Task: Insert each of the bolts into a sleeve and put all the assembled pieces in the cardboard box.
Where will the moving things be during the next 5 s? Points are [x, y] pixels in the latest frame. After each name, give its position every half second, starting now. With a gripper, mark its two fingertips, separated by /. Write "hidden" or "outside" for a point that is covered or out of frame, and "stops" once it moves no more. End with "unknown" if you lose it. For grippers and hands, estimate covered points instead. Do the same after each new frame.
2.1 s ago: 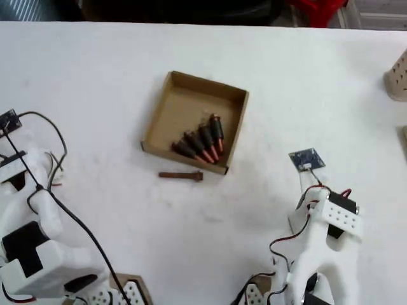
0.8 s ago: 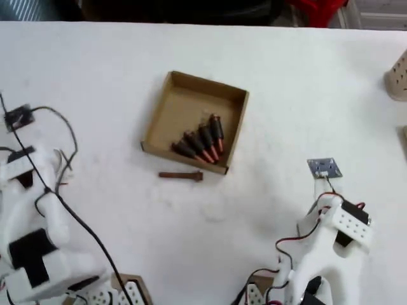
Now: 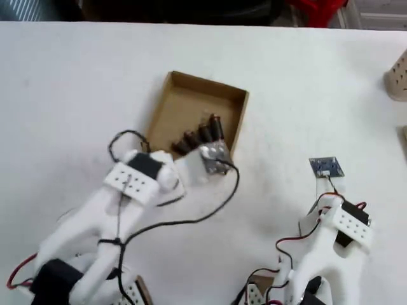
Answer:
black sleeve: hidden hidden hidden hidden hidden hidden hidden hidden [254, 197] [215, 168] [193, 147]
left gripper: [169, 178]/[174, 187] [184, 172]/[184, 184] [186, 170]/[186, 182] [187, 170]/[189, 186] [187, 171]/[192, 184] [187, 172]/[192, 181] [181, 180]/[185, 188] [156, 188]/[161, 194] [126, 194]/[132, 200] [120, 195]/[126, 200] [120, 194]/[126, 200]
right gripper: [305, 221]/[315, 219] [303, 220]/[314, 217] [302, 220]/[313, 217] [302, 220]/[313, 217] [302, 220]/[313, 217] [302, 220]/[313, 217] [302, 220]/[313, 217] [280, 214]/[291, 210] [252, 206]/[263, 201] [210, 172]/[222, 168] [187, 151]/[199, 147]

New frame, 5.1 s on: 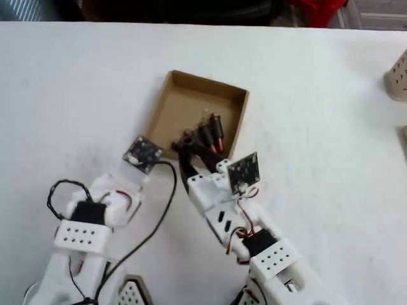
rusty bolt: hidden hidden hidden [126, 201] [125, 198] [123, 194] hidden hidden hidden hidden [129, 122]
black sleeve: [189, 144] [191, 147] [193, 146] [193, 146] [193, 146] [193, 143] [188, 144] [180, 156] [180, 160] stops
left gripper: [120, 194]/[126, 200] [121, 193]/[135, 203] [123, 190]/[144, 205] [124, 188]/[141, 199] [125, 186]/[137, 194] [122, 177]/[130, 183] [118, 167]/[127, 171] [117, 160]/[125, 164] [115, 144]/[123, 146] [117, 125]/[127, 126] [125, 122]/[137, 122]
right gripper: [182, 147]/[195, 143] [186, 152]/[198, 147] [188, 149]/[200, 145] [188, 149]/[200, 145] [188, 149]/[200, 145] [187, 147]/[199, 143] [182, 150]/[194, 145] [175, 160]/[187, 155] [175, 165]/[187, 159] [174, 165]/[186, 159] [171, 165]/[183, 160]

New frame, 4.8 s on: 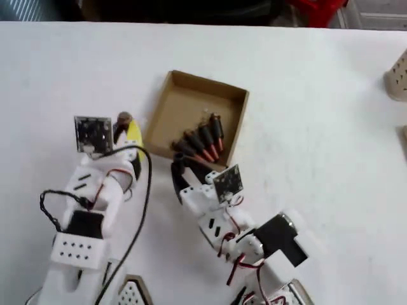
rusty bolt: [125, 120] [136, 124] [147, 128] [151, 126] [153, 122] [155, 119] [158, 124] [158, 129] [158, 138] [160, 149] [162, 159]
black sleeve: [179, 161] hidden hidden hidden hidden hidden hidden hidden hidden hidden [164, 165]
left gripper: [120, 121]/[132, 120] [132, 124]/[144, 124] [143, 128]/[156, 128] [147, 126]/[160, 126] [149, 123]/[162, 123] [152, 120]/[164, 120] [154, 125]/[166, 126] [154, 131]/[166, 132] [154, 139]/[170, 141] [156, 149]/[178, 154] [158, 160]/[185, 167]
right gripper: [174, 165]/[186, 159] [167, 165]/[179, 160] [161, 166]/[172, 161] [160, 167]/[171, 162] stops

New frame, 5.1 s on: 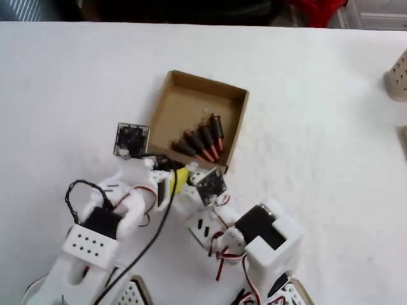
rusty bolt: [162, 161] hidden [162, 163] [174, 164] [190, 153] [214, 130] hidden hidden hidden [223, 124] [223, 124]
black sleeve: [164, 165] [164, 166] [163, 167] [174, 170] [191, 160] [215, 138] hidden hidden hidden hidden [223, 119]
left gripper: [158, 162]/[187, 170] [137, 135]/[179, 129] [105, 140]/[115, 140] [103, 168]/[113, 168] [100, 175]/[110, 175] [104, 185]/[113, 187] [108, 186]/[117, 188] [111, 188]/[120, 190] [112, 188]/[121, 191] [114, 186]/[123, 188] [115, 186]/[124, 188]
right gripper: [159, 169]/[170, 163] [159, 169]/[170, 163] [159, 169]/[170, 163] [170, 171]/[181, 166] [185, 162]/[197, 157] [210, 138]/[221, 134] [214, 130]/[225, 127] [217, 122]/[228, 120] [216, 121]/[229, 116] [221, 119]/[235, 115] [239, 151]/[253, 147]

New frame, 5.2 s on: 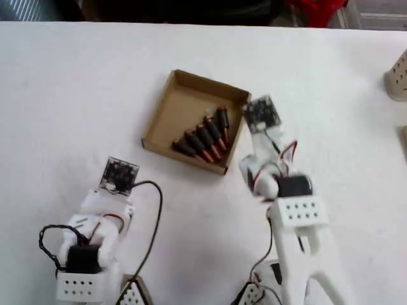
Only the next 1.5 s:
left gripper: [115, 186]/[124, 189] [116, 193]/[125, 196] stops
right gripper: [248, 167]/[261, 163] [250, 194]/[262, 191] [255, 203]/[266, 201] [252, 212]/[262, 210]

